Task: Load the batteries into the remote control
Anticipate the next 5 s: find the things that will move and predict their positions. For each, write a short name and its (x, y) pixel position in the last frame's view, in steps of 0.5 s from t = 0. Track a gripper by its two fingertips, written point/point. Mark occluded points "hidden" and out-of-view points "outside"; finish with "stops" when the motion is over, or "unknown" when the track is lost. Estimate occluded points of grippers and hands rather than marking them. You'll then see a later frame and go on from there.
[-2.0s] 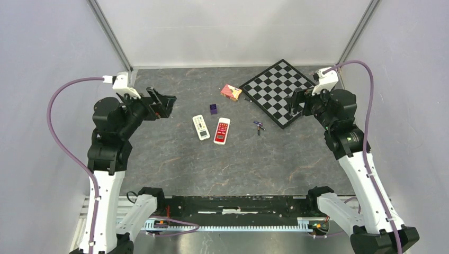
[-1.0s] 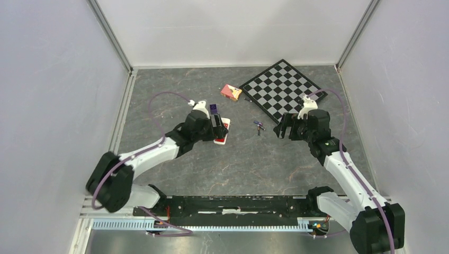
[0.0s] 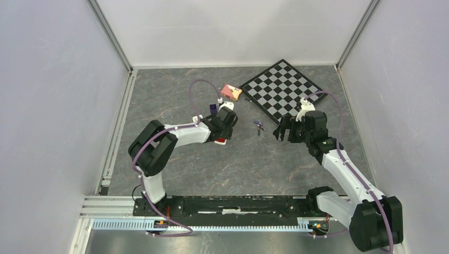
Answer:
red and white remote control: (222, 131) (241, 135) (250, 129) (240, 137) (237, 141) (237, 143) (238, 132) (237, 105) (244, 107) (245, 114) (244, 121)
white battery cover: hidden hidden hidden hidden hidden hidden (244, 122) (244, 98) (255, 101) (257, 109) (257, 119)
robot's left gripper: (218, 131)/(228, 133) (237, 134)/(246, 138) (248, 131)/(252, 130) (240, 139)/(239, 139) (237, 142)/(235, 143) (237, 142)/(234, 143) (224, 115)/(228, 114) (206, 106)/(215, 105) (223, 117)/(227, 114) (235, 117)/(235, 115) (238, 120)/(238, 119)
robot's right gripper: (274, 132)/(291, 133) (264, 132)/(276, 130) (258, 125)/(265, 108) (253, 146)/(248, 123) (247, 143)/(241, 133) (244, 139)/(243, 136) (243, 132)/(242, 130) (244, 100)/(246, 98) (254, 102)/(255, 103) (254, 112)/(255, 113) (252, 113)/(254, 115)

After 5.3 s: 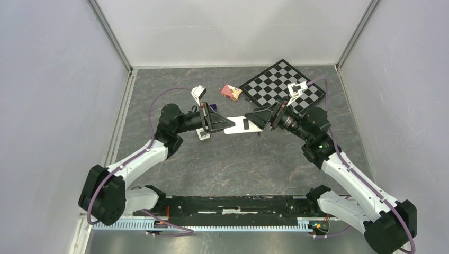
red and white remote control: (243, 125) (239, 133) (238, 131) (237, 129) (236, 127) (232, 130) (234, 141) (237, 147) (237, 144) (237, 140) (226, 132)
white battery cover: (256, 124) (253, 134) (252, 132) (252, 130) (251, 128) (239, 143) (234, 140) (234, 140) hidden hidden hidden
robot's left gripper: (235, 124)/(235, 124) (230, 130)/(230, 130) (226, 129)/(226, 130) (225, 128)/(226, 128) (226, 126)/(227, 125) (226, 127)/(227, 127) (232, 142)/(233, 143) (231, 143)/(232, 144) (232, 140)/(233, 146) (233, 140)/(234, 141) (216, 127)/(218, 128)
robot's right gripper: (246, 114)/(253, 110) (245, 128)/(249, 122) (248, 133)/(248, 132) (251, 134)/(253, 131) (251, 131)/(255, 129) (251, 131)/(257, 130) (250, 134)/(259, 123) (245, 155)/(245, 142) (244, 150)/(244, 148) (243, 145)/(243, 143) (243, 126)/(252, 116)

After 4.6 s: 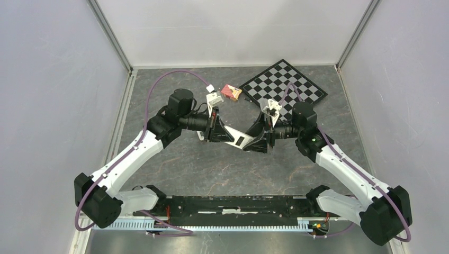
red and white remote control: (237, 138) (221, 130) (204, 121) (203, 118) (201, 117) (212, 114) (223, 111) (235, 109) stops
robot's left gripper: (233, 137)/(234, 139) (210, 128)/(213, 129) (204, 121)/(206, 121) (203, 118)/(205, 118) (200, 118)/(202, 117) (207, 119)/(209, 119) (226, 116)/(227, 116) (232, 111)/(233, 110) stops
robot's right gripper: (243, 148)/(242, 137) (250, 124)/(258, 119) (259, 134)/(264, 133) (257, 130)/(260, 129) (258, 132)/(260, 132) (257, 128)/(257, 128) (253, 113)/(253, 113) (251, 106)/(251, 106) (250, 103)/(250, 103) stops

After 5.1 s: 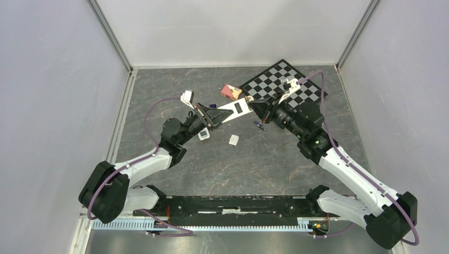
robot's right gripper: (250, 102)/(250, 102) (249, 101)/(253, 99) (255, 99)/(268, 97) (256, 99)/(261, 108) (252, 92)/(256, 102) (251, 89)/(252, 99) (250, 92)/(251, 98) (250, 92)/(250, 99) (249, 94)/(249, 98) (248, 92)/(248, 101) (255, 91)/(257, 97)

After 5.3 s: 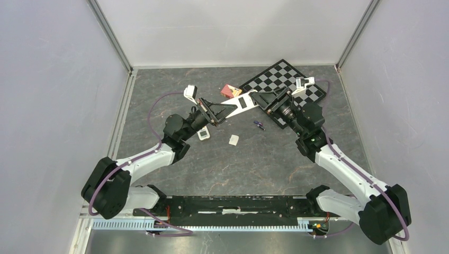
red and white remote control: (241, 104) (241, 104) (240, 107) (228, 115) (216, 121) stops
small dark battery: (253, 99) (253, 99) (252, 103) (239, 111) (225, 117) stops
robot's left gripper: (237, 106)/(237, 105) (237, 106)/(237, 105) (238, 108)/(238, 107) (219, 120)/(220, 119) (212, 123)/(214, 123) stops
robot's right gripper: (250, 93)/(253, 96) (251, 93)/(253, 95) (254, 97)/(260, 98) (257, 110)/(268, 106) (259, 132)/(268, 126) (260, 127)/(267, 123) (253, 129)/(259, 125) (251, 132)/(256, 127) (252, 135)/(256, 131) (256, 138)/(262, 134) (262, 136)/(270, 134)

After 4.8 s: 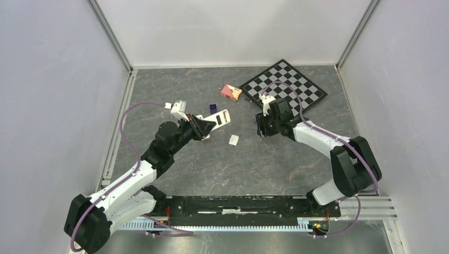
red and white remote control: (217, 121) (217, 121) (217, 121) (222, 126) (221, 126) (218, 126) (209, 123) (207, 123) (211, 126) (225, 133) (231, 132)
small dark battery: (226, 117) (226, 117) (226, 117) (230, 123) (229, 123) (226, 123) (217, 120) (215, 120) (219, 123) (234, 131) (241, 130)
small dark battery: (262, 135) hidden hidden (260, 135) (252, 137) (243, 138) hidden hidden hidden (248, 131) (247, 131)
robot's left gripper: (213, 122)/(215, 122) (213, 122)/(215, 122) (213, 123)/(215, 123) (218, 127)/(220, 127) (217, 127)/(219, 127) (215, 127)/(216, 126) (206, 125)/(208, 124) (204, 125)/(206, 124) (206, 126)/(208, 125) (223, 134)/(224, 134) (228, 133)/(229, 132)
robot's right gripper: (259, 132)/(267, 129) (262, 136)/(267, 134) (265, 133)/(265, 133) (256, 128)/(256, 128) (258, 139)/(263, 137) (254, 137)/(259, 134) (242, 135)/(247, 131) (241, 139)/(244, 136) (245, 136)/(245, 136) (249, 128)/(249, 128) (245, 130)/(246, 130)

